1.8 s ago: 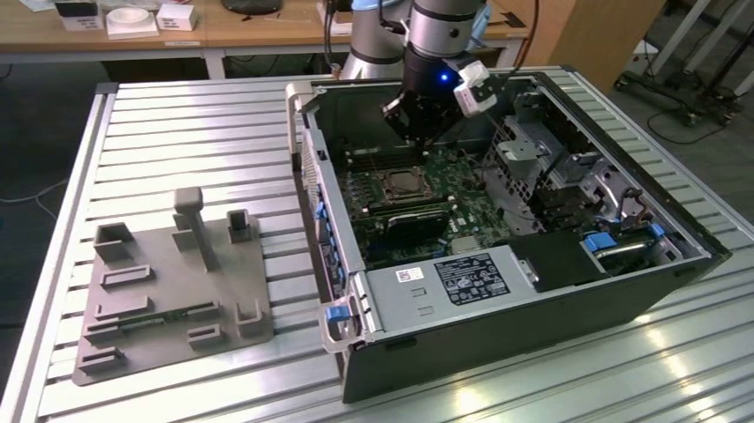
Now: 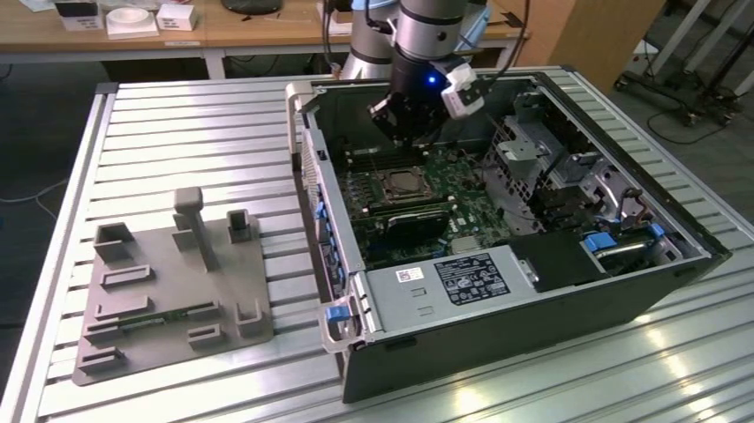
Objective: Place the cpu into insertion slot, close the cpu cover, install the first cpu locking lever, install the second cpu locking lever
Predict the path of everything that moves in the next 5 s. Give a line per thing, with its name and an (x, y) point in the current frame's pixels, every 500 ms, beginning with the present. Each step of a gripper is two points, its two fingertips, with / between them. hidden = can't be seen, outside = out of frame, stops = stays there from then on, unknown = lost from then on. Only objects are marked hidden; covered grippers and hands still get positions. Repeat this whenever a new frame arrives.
gripper: (403, 158)/(403, 158) (400, 159)/(400, 159) (398, 159)/(398, 159) (398, 159)/(398, 159) (397, 160)/(397, 160) (393, 160)/(393, 160) (388, 161)/(388, 161) stops

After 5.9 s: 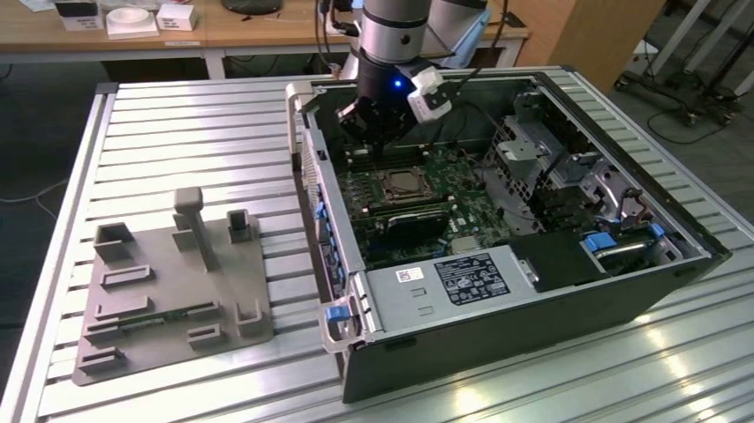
gripper: (375, 162)/(375, 162) (371, 162)/(371, 162) (370, 160)/(370, 160) (369, 159)/(369, 159) (368, 156)/(368, 156) (366, 153)/(366, 153) stops

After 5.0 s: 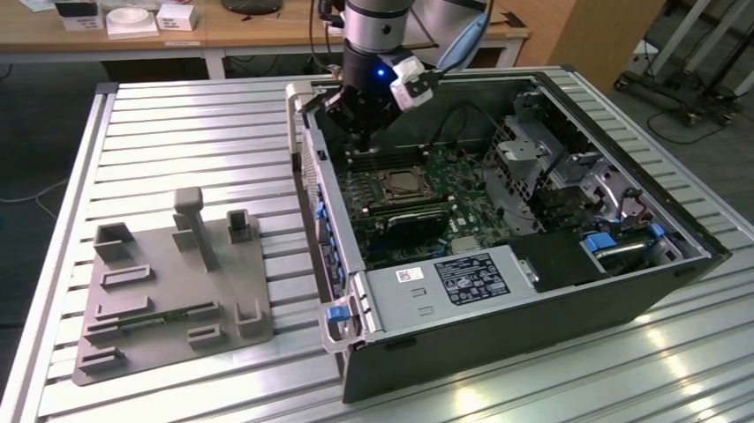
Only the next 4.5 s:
metal cpu locking lever: (369, 160) (370, 159) (370, 158) (373, 157) (375, 156) (377, 155) (379, 155) (391, 158) stops
gripper: (363, 151)/(363, 151) (365, 151)/(364, 151) (366, 150)/(365, 150) (368, 150)/(367, 150) (370, 150)/(370, 150) (373, 150)/(373, 150) (377, 149)/(377, 149) (380, 149)/(380, 149) (383, 149)/(383, 149) (387, 149)/(387, 149)

